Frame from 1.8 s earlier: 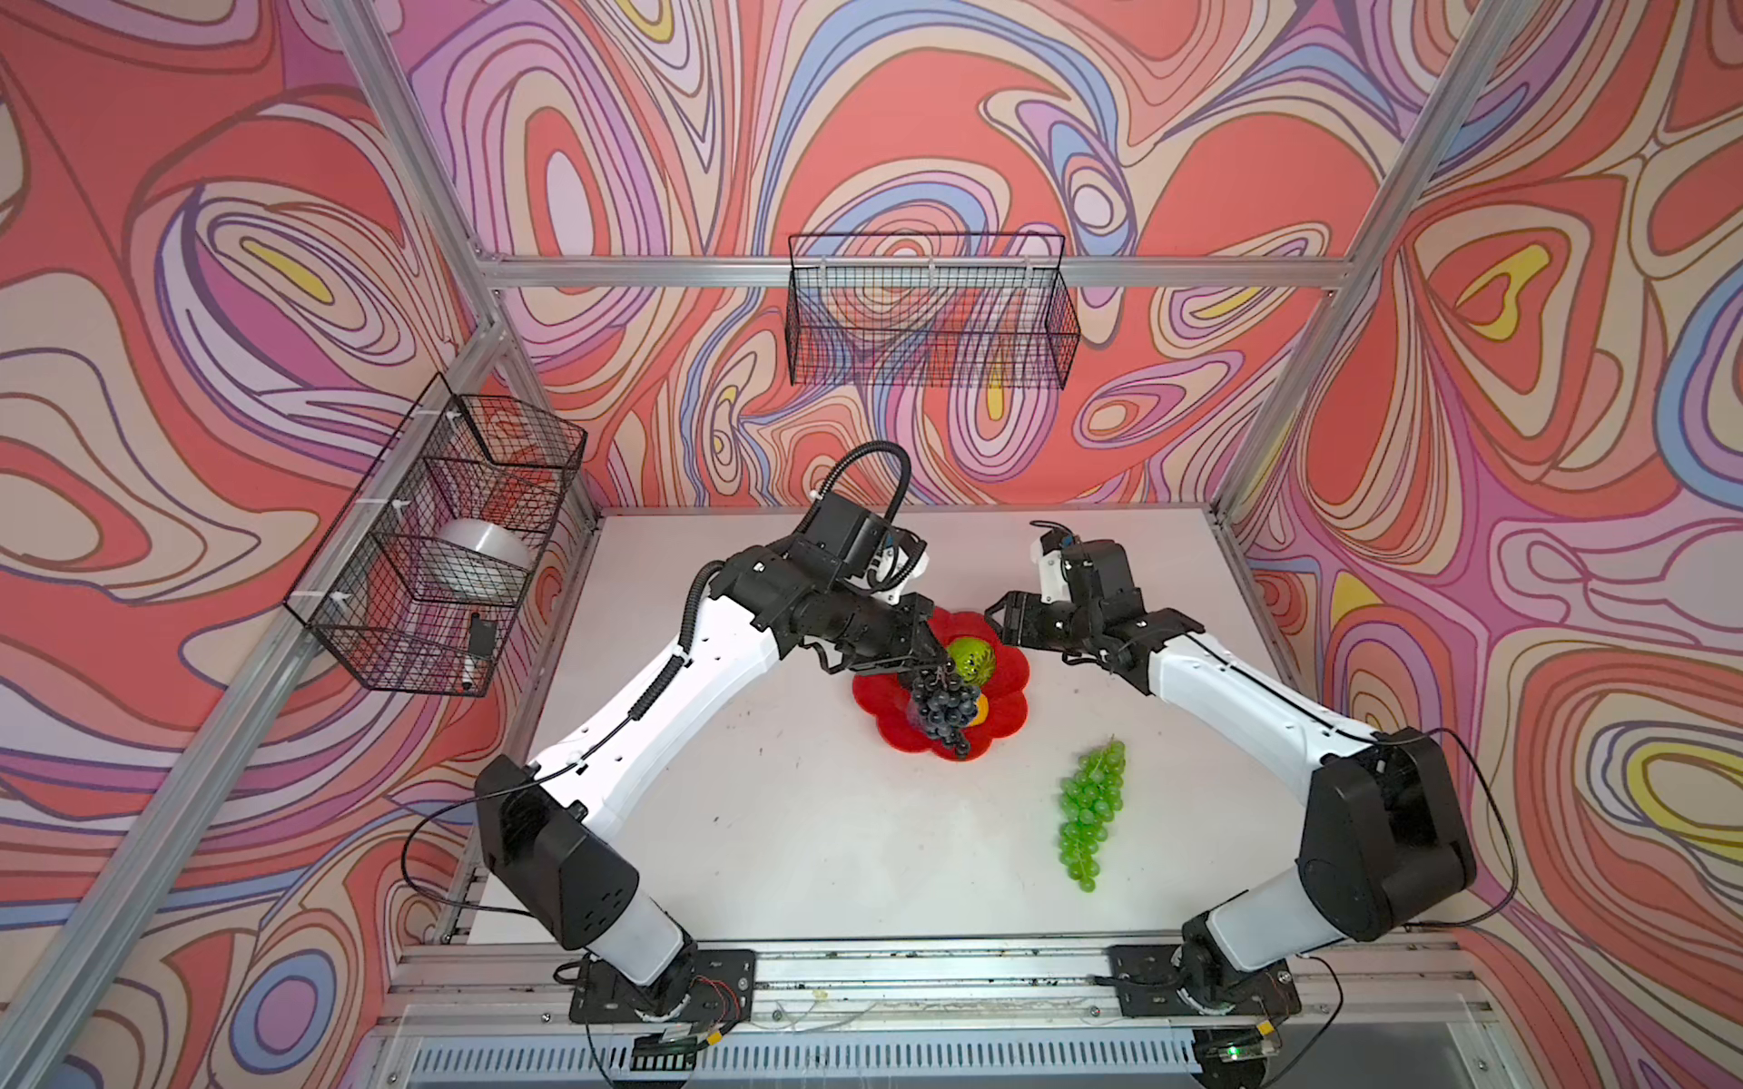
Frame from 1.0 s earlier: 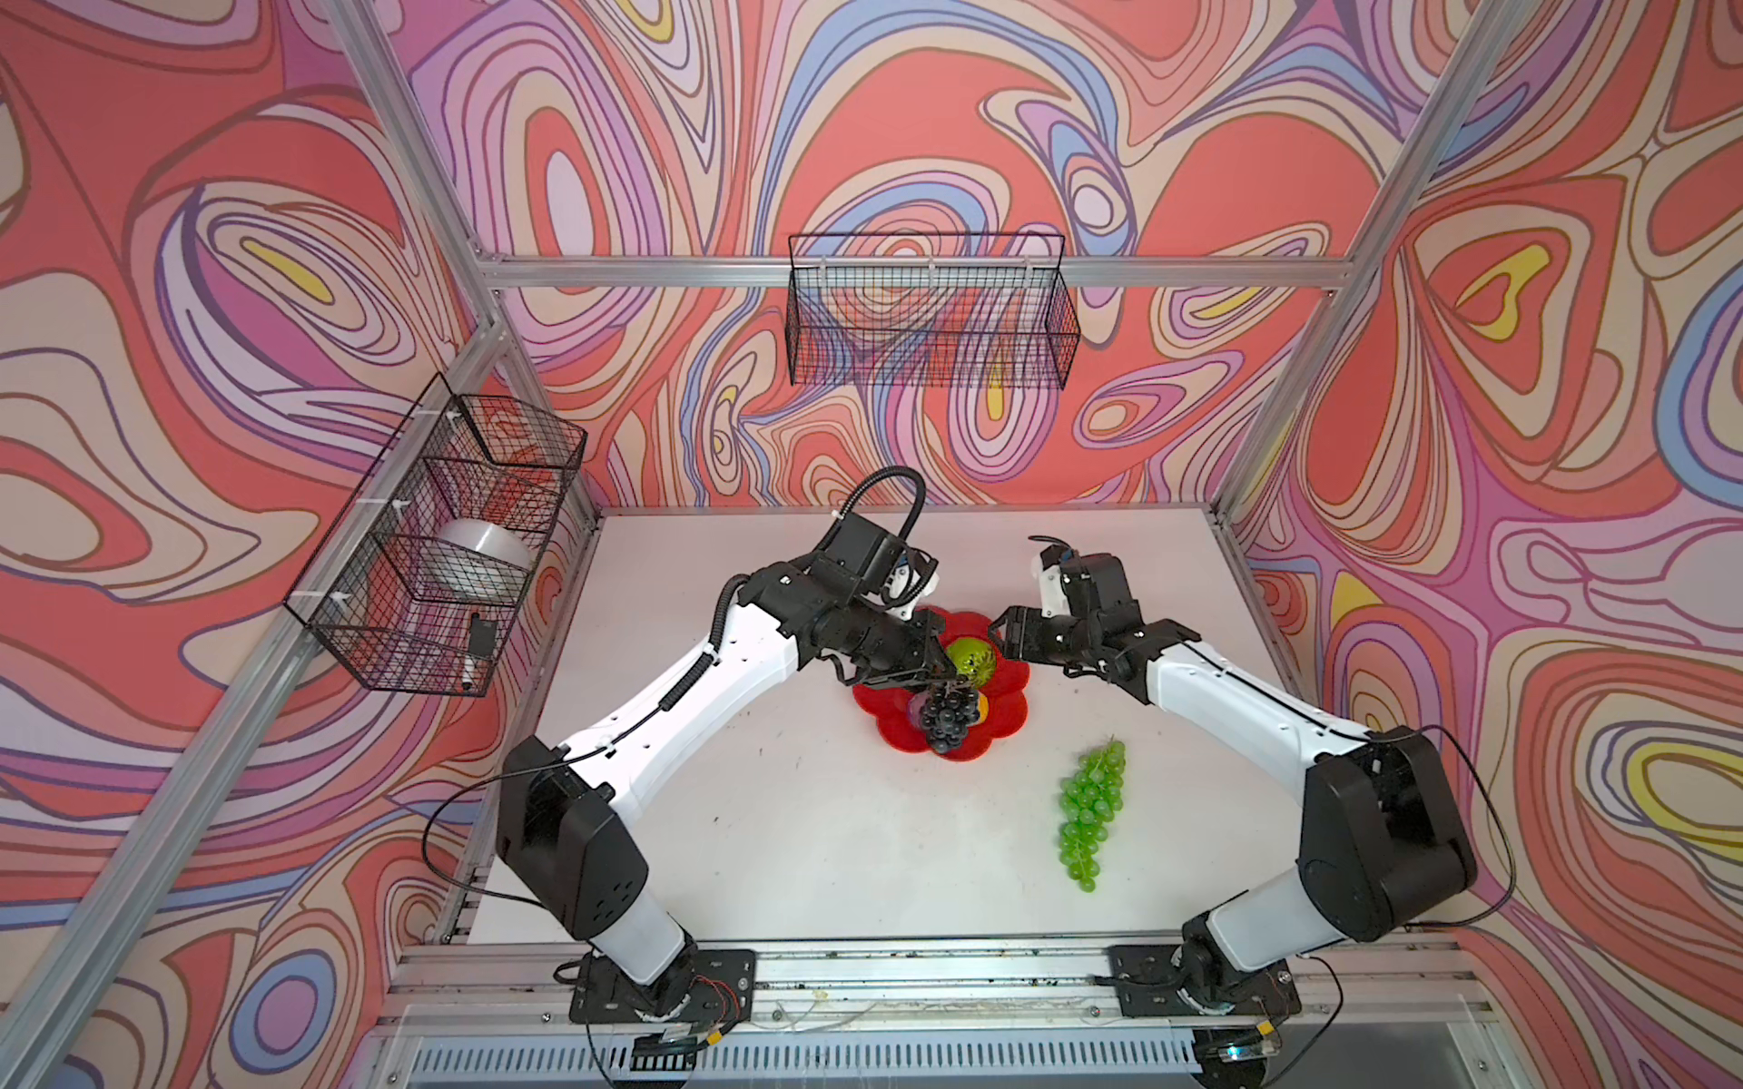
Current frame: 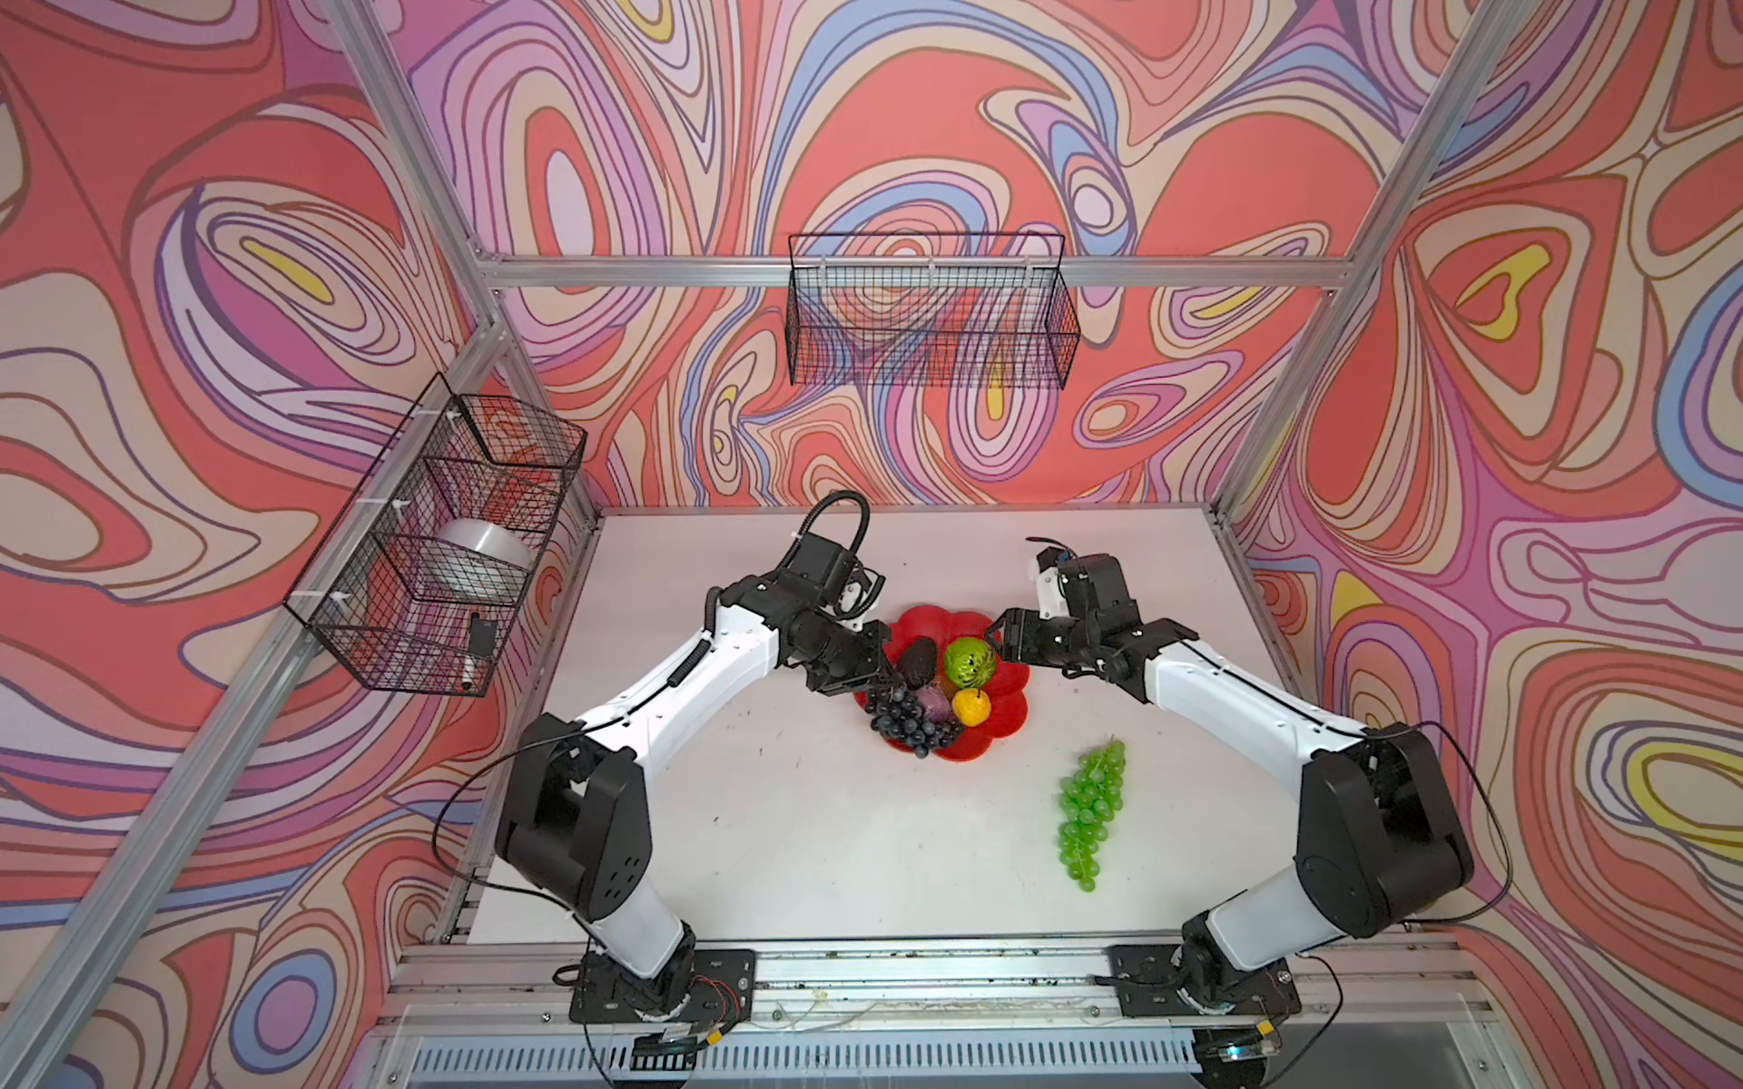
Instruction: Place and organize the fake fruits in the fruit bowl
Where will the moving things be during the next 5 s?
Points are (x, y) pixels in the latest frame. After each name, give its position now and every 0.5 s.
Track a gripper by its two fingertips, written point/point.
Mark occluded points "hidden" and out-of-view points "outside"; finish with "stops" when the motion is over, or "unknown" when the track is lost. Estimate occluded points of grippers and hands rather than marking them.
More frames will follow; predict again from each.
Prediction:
robot's left gripper: (896, 682)/(896, 682) (902, 664)/(902, 664) (902, 658)/(917, 654) (882, 645)/(914, 640) (858, 675)/(892, 670) (855, 687)/(888, 681) stops
robot's right gripper: (986, 634)/(1019, 638) (983, 635)/(1016, 640) (980, 639)/(1012, 645) (1012, 649)/(1048, 655) (1098, 698)/(1150, 724) (1104, 719)/(1139, 745) (1085, 724)/(1126, 742) (1068, 729)/(1115, 732) (1082, 738)/(1100, 738) (1094, 729)/(1096, 729) (1096, 714)/(1098, 714)

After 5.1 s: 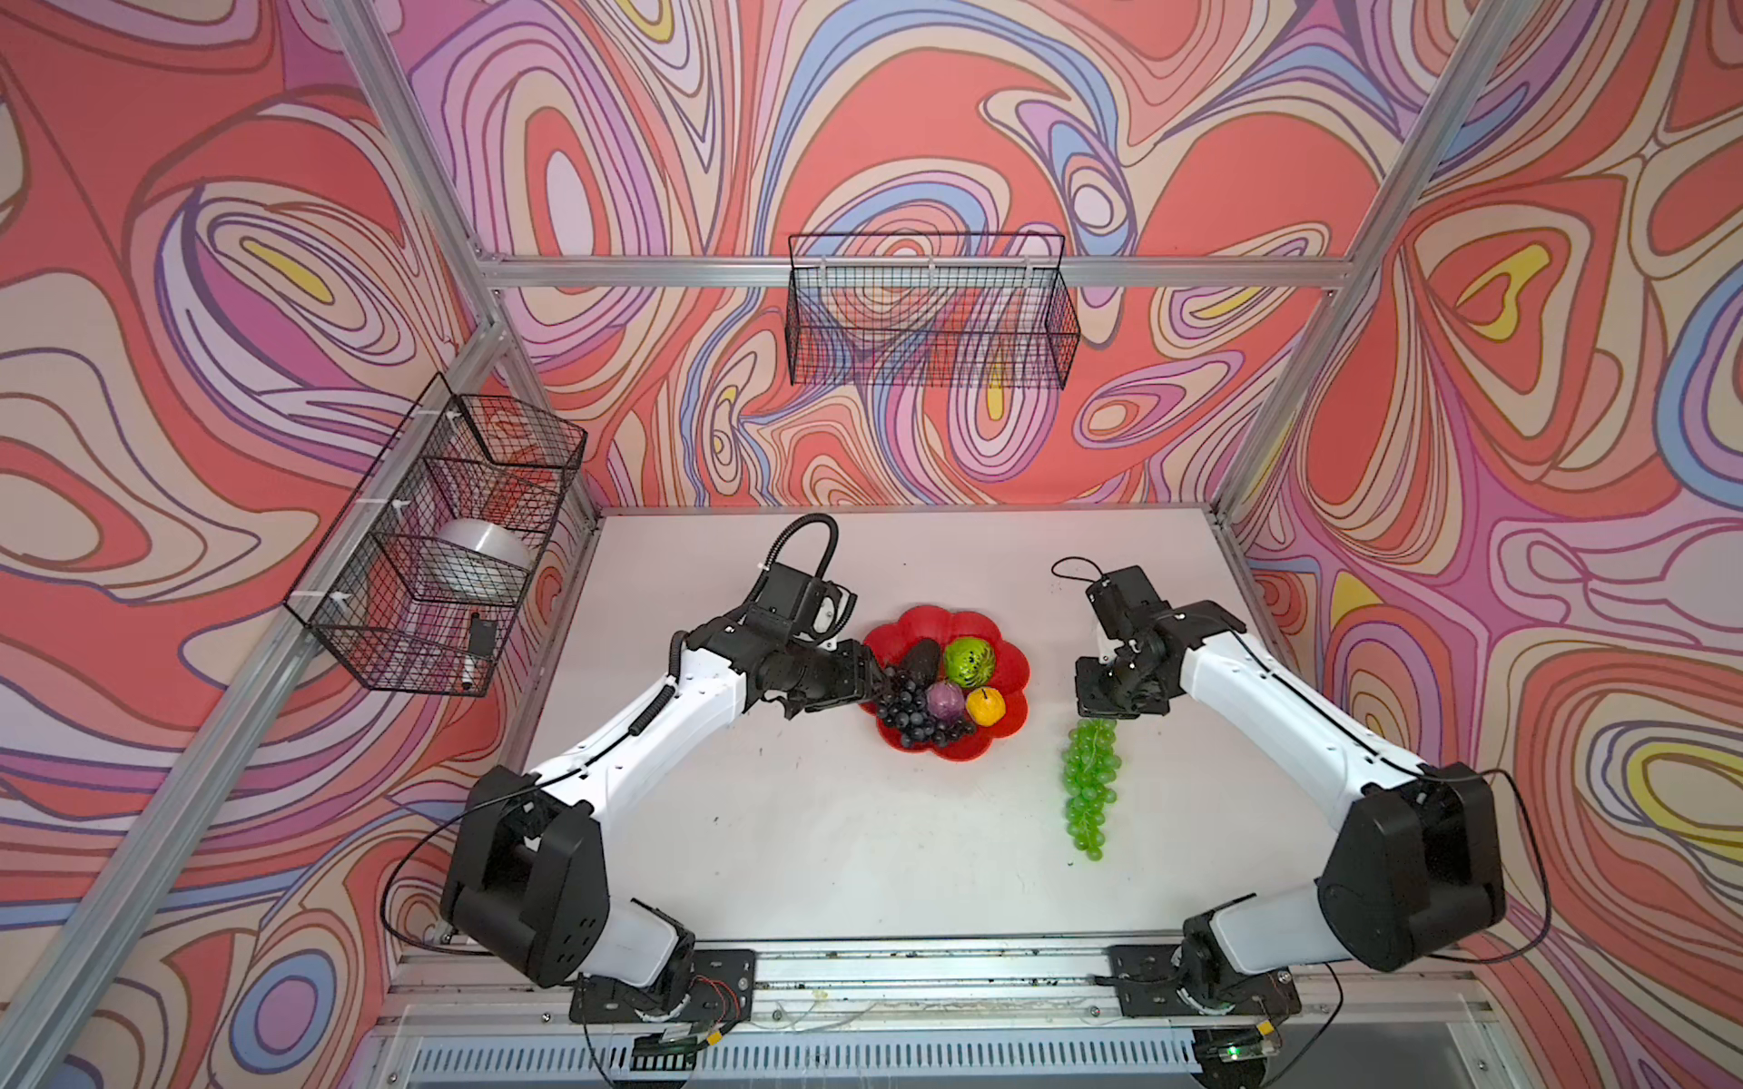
green grape bunch: (1089, 784) (1074, 695) (1028, 648) (977, 642) (945, 623) (912, 604) (895, 608) (877, 618) (871, 627) (876, 627) (894, 626)
robot's left gripper: (857, 693)/(888, 685) (847, 687)/(880, 680) (837, 690)/(871, 683) (832, 692)/(866, 685) (825, 691)/(860, 684) (821, 696)/(856, 689) (815, 697)/(850, 690) stops
robot's right gripper: (1095, 707)/(1097, 707) (1084, 636)/(1086, 636) (1030, 585)/(1032, 585) (986, 581)/(987, 581) (935, 568)/(937, 568) (897, 548)/(898, 549) (878, 567)/(879, 567) (863, 571)/(865, 571) (855, 581)/(856, 581) (860, 581)/(862, 582) (897, 579)/(898, 579)

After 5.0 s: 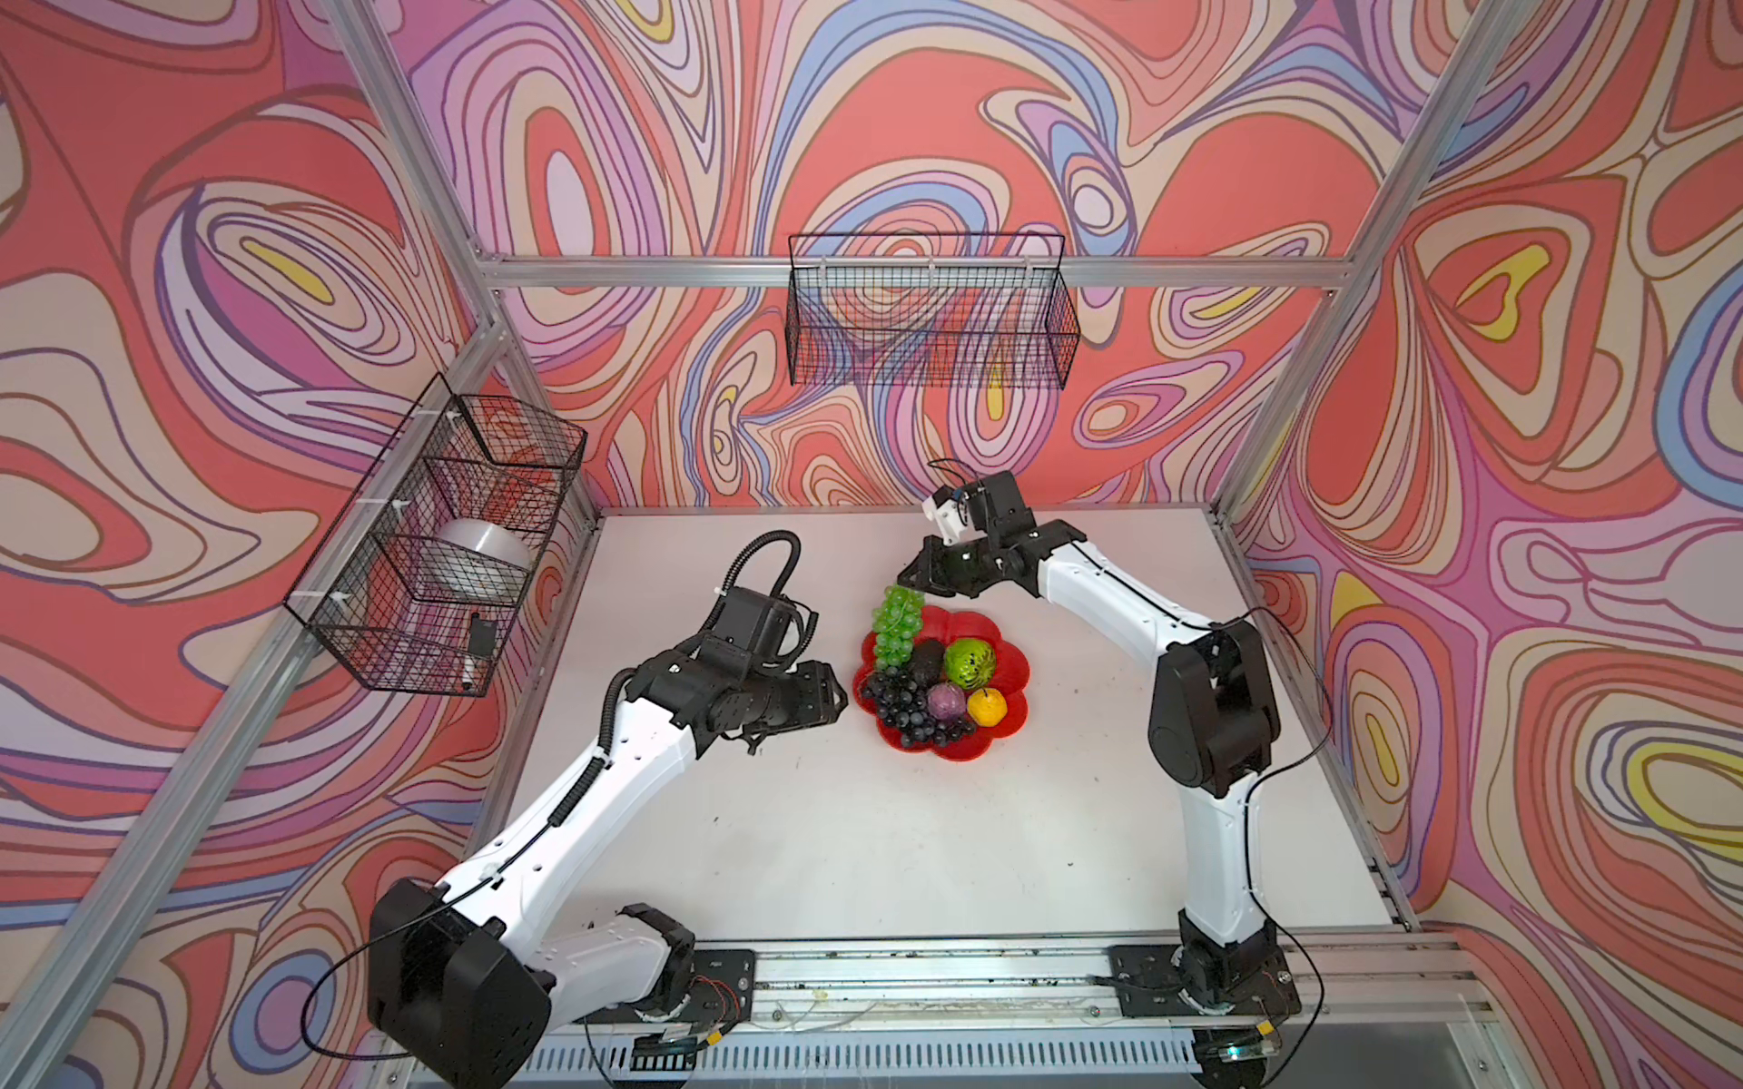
robot's left gripper: (811, 708)/(846, 700) (814, 709)/(850, 702) (816, 708)/(851, 700) (818, 707)/(853, 699) (819, 706)/(853, 698) (819, 705)/(854, 697) (820, 706)/(854, 698) (814, 707)/(853, 698) (783, 653)/(852, 643) (710, 637)/(784, 637) (642, 682)/(712, 675)
robot's right gripper: (898, 580)/(900, 580) (920, 596)/(922, 596) (934, 606)/(935, 606) (942, 613)/(943, 613) (943, 617)/(944, 617) (942, 626)/(943, 625) (941, 624)/(949, 623) (937, 606)/(955, 603) (973, 560)/(1017, 552) (1078, 559)/(1149, 556) (1120, 609)/(1193, 614)

